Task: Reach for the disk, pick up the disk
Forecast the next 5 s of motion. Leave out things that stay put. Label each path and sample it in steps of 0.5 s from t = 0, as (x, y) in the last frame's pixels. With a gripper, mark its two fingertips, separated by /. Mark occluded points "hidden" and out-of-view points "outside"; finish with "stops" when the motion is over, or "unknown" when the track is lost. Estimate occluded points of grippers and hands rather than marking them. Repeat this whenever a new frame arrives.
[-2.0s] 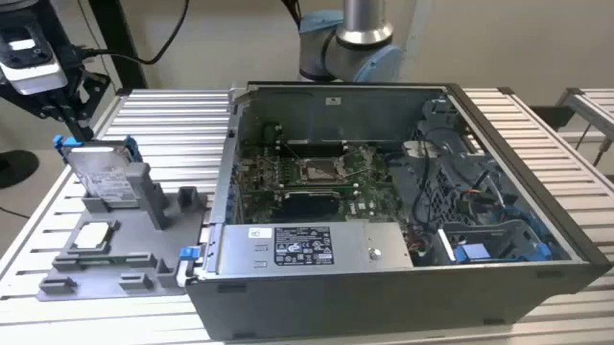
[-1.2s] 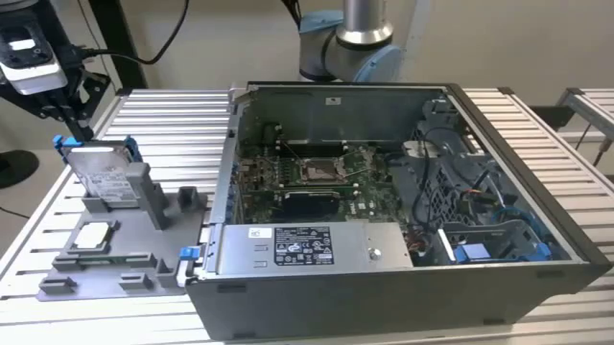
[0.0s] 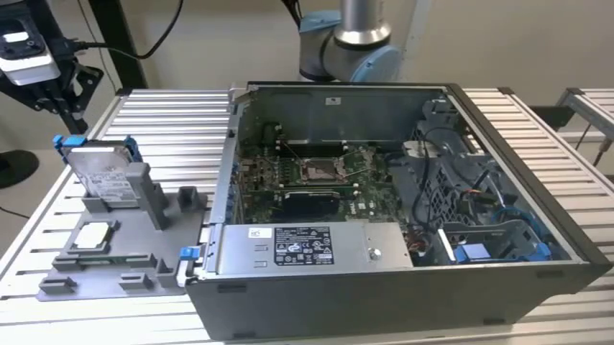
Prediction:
black two-finger gripper: (77, 133)/(83, 131) (70, 132)/(77, 130) (65, 131)/(73, 129) stops

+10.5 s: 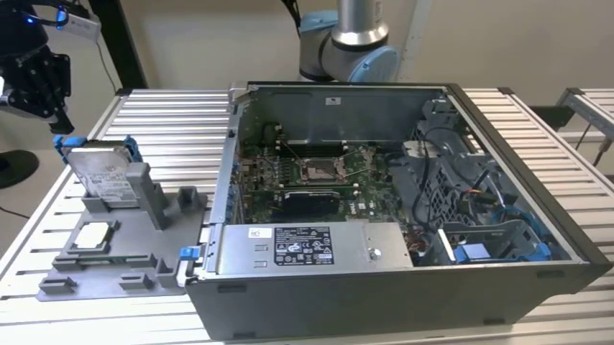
black two-finger gripper: (60, 133)/(67, 129) (60, 134)/(68, 129) (59, 135)/(69, 129) (59, 136)/(70, 129) (56, 138)/(71, 125) (51, 142)/(74, 120) (53, 144)/(75, 122) (55, 146)/(76, 124) (57, 148)/(78, 126) (60, 151)/(79, 129) (62, 153)/(81, 131)

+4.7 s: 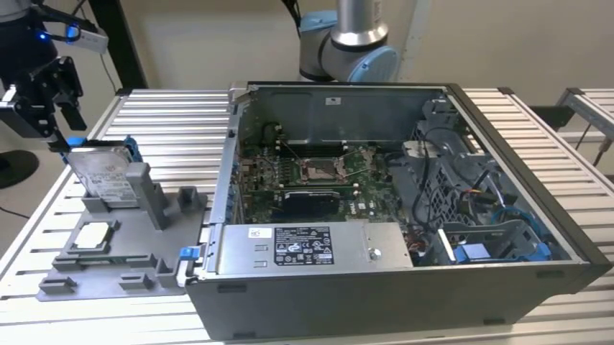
black two-finger gripper: (60, 151)/(80, 129) (63, 155)/(82, 133) (65, 158)/(84, 136) (68, 161)/(87, 139) (70, 164)/(89, 142) (73, 166)/(92, 144) (76, 169)/(94, 147) (79, 171)/(96, 149) (82, 174)/(99, 152) (84, 177)/(101, 155) (86, 178)/(103, 156)

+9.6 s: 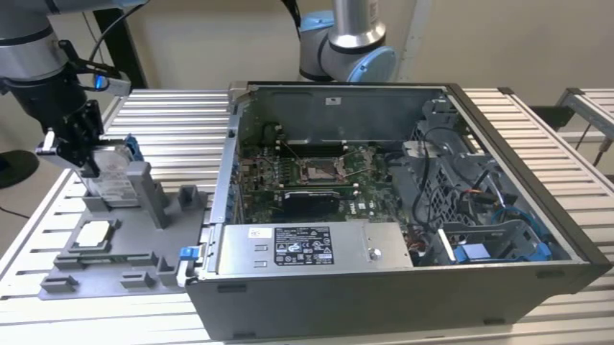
hard disk in blue caddy: (109, 171) (109, 171) (109, 171) (109, 170) (107, 168) (106, 165) (105, 161) (103, 158) (100, 154) (98, 151) (97, 147)
black two-finger gripper: (91, 177)/(99, 166) (91, 177)/(99, 166) (91, 177)/(99, 166) (90, 176)/(98, 164) (89, 173)/(96, 162) (86, 171)/(94, 159) (84, 167)/(92, 155) (82, 163)/(89, 151) (79, 159)/(87, 147) (76, 154)/(84, 143) (73, 150)/(82, 139)

